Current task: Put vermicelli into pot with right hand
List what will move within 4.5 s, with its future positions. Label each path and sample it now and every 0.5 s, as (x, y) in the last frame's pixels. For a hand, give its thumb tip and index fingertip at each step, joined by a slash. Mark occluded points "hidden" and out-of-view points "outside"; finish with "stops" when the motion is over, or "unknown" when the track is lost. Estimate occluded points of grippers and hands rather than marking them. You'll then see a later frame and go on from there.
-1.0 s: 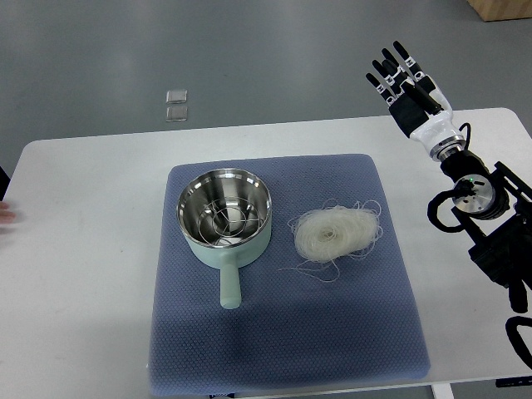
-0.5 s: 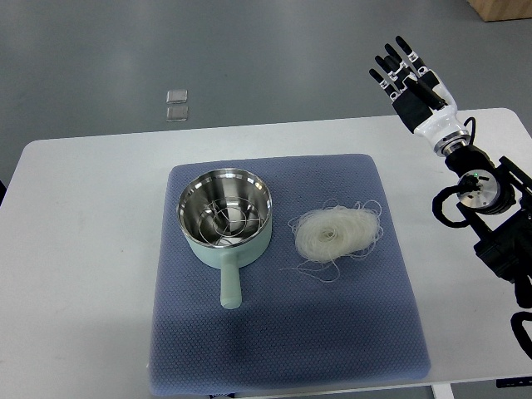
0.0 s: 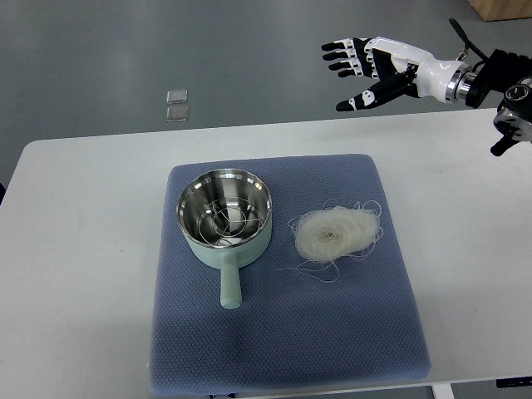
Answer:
white vermicelli bundle: (335, 234) (335, 234) (335, 234) (335, 234) (335, 237) (339, 204) (341, 99) (266, 120) (229, 169) (219, 195)
right robot hand: (338, 107)/(322, 47) (362, 152)/(314, 115) (359, 208)/(314, 170) (353, 239)/(315, 202) (342, 247)/(318, 213) (339, 212)/(322, 182) (339, 106)/(318, 69) (263, 127)/(238, 93) (224, 176)/(203, 144) (222, 194)/(189, 169)

